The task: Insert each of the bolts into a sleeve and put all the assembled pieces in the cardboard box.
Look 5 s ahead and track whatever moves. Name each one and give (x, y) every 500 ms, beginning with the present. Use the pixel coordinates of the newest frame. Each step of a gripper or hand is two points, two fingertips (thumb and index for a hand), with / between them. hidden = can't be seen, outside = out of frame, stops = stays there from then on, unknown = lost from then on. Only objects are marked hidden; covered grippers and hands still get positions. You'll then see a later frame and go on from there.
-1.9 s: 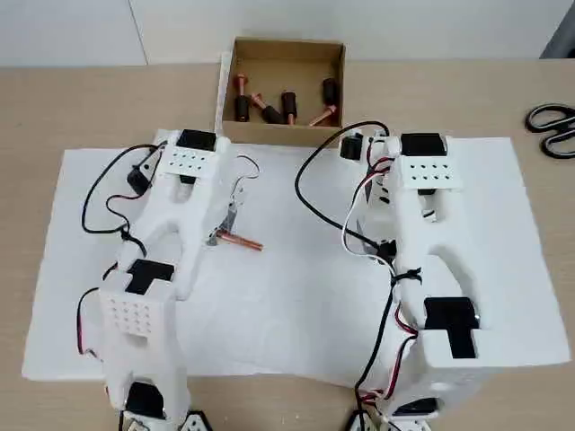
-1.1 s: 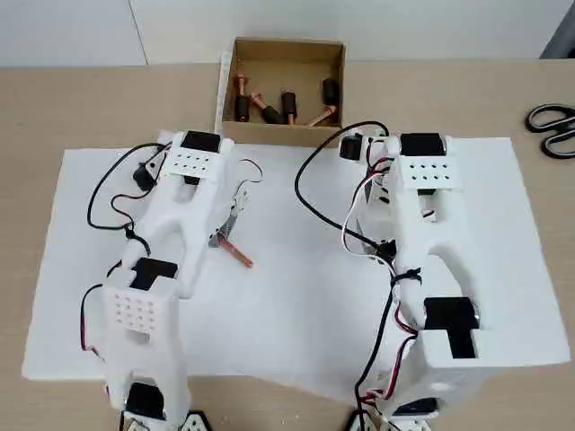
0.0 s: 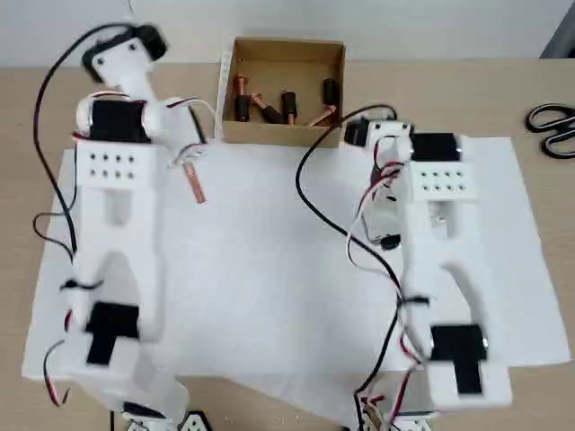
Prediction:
copper bolt: (192, 180) (220, 178) (231, 180) (278, 132) (297, 135) (296, 157) (308, 174) (309, 189) (308, 206) (310, 219) (316, 223)
black sleeve: (390, 242) (401, 200) hidden (336, 215) (322, 225) (317, 230) (316, 233) hidden hidden (314, 233) (318, 234)
left gripper: (181, 165)/(192, 160) (211, 164)/(225, 163) (223, 164)/(236, 163) (270, 128)/(284, 129) (290, 133)/(306, 136) (292, 155)/(310, 157) (302, 172)/(321, 175) (304, 186)/(322, 190) (302, 203)/(321, 208) (304, 209)/(336, 218) (256, 187)/(299, 194)
right gripper: (381, 249)/(391, 233) (393, 206)/(410, 198) (374, 197)/(394, 191) (338, 209)/(358, 202) (309, 225)/(331, 217) (305, 230)/(325, 221) (305, 232)/(323, 221) (305, 232)/(325, 222) stops

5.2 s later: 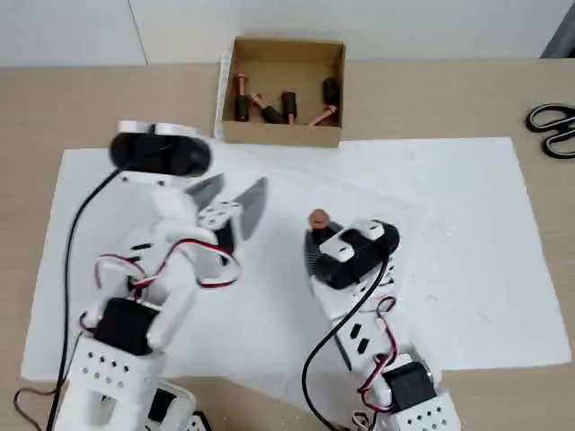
copper bolt: (319, 223) (344, 155) hidden hidden hidden (305, 103) stops
black sleeve: (321, 234) (344, 171) hidden hidden hidden hidden (322, 121) stops
left gripper: (224, 173)/(267, 177) (175, 186)/(221, 185) (161, 202)/(209, 202) (158, 207)/(206, 208) (155, 206)/(204, 207) (147, 205)/(199, 206) (150, 220)/(200, 221) (144, 228)/(197, 231) (141, 239)/(192, 243) (142, 246)/(184, 245) (145, 258)/(182, 254)
right gripper: (307, 230)/(330, 222) (331, 163)/(353, 158) (313, 93)/(333, 88) (307, 98)/(326, 93) (303, 104)/(329, 95) (301, 101)/(339, 87) (339, 76)/(388, 63) (378, 140)/(443, 127) (378, 220)/(438, 205) (369, 241)/(416, 225) (361, 260)/(400, 242)

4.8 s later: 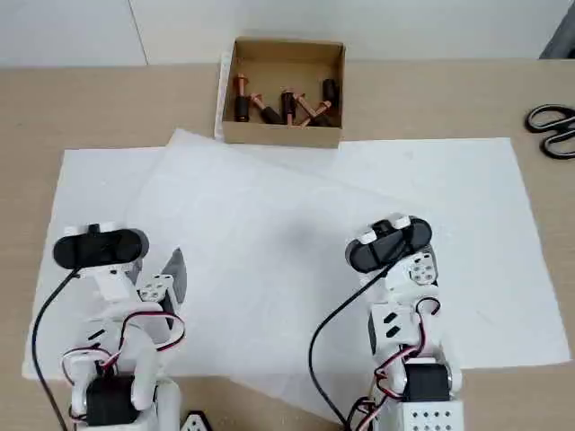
copper bolt: (306, 106) (306, 106) (306, 106) (306, 106) (306, 106) (306, 106) (306, 106) (306, 106) (301, 104) (295, 106) (292, 108)
black sleeve: (322, 121) (322, 121) (322, 121) (322, 121) (322, 121) (322, 121) (322, 121) (322, 121) (315, 119) (311, 115) (310, 116)
white paper sheet: (263, 264) (263, 264) (263, 264) (263, 264) (263, 264) (263, 264) (266, 261) (279, 255) stops
copper bolt in black sleeve: (242, 98) (242, 98) (242, 98) (242, 98) (242, 98) (242, 98) (242, 98) (242, 98) (237, 96) (231, 93) (231, 93)
copper bolt in black sleeve: (267, 110) (267, 110) (267, 110) (267, 110) (267, 110) (267, 110) (267, 110) (267, 110) (261, 107) (253, 105) (253, 105)
copper bolt in black sleeve: (288, 109) (288, 109) (288, 109) (288, 109) (288, 109) (288, 109) (288, 109) (288, 109) (282, 107) (275, 103) (273, 103)
copper bolt with black sleeve: (324, 101) (324, 101) (324, 101) (324, 101) (324, 101) (324, 101) (324, 101) (324, 101) (319, 98) (312, 93) (311, 93)
left gripper: (142, 251)/(179, 247) (150, 269)/(187, 265) stops
right gripper: (363, 254)/(402, 236) (358, 268)/(396, 251) stops
hand on the right: outside outside outside outside outside (508, 279)/(503, 261) (401, 220)/(411, 192) (360, 154)/(370, 107) (330, 151)/(336, 126) (362, 200)/(374, 150) outside

